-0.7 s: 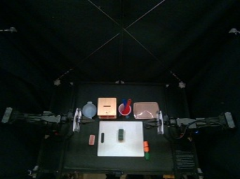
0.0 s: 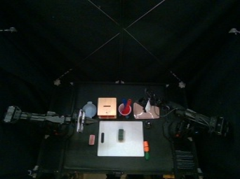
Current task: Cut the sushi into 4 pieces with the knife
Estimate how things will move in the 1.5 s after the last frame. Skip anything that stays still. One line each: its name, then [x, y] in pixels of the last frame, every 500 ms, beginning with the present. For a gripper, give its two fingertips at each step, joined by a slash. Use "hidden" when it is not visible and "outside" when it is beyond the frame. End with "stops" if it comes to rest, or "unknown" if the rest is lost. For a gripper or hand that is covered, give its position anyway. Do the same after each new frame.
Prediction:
robot's right gripper: [137, 105]/[137, 105] [130, 99]/[134, 93] [125, 101]/[128, 95] [127, 102]/[129, 97]

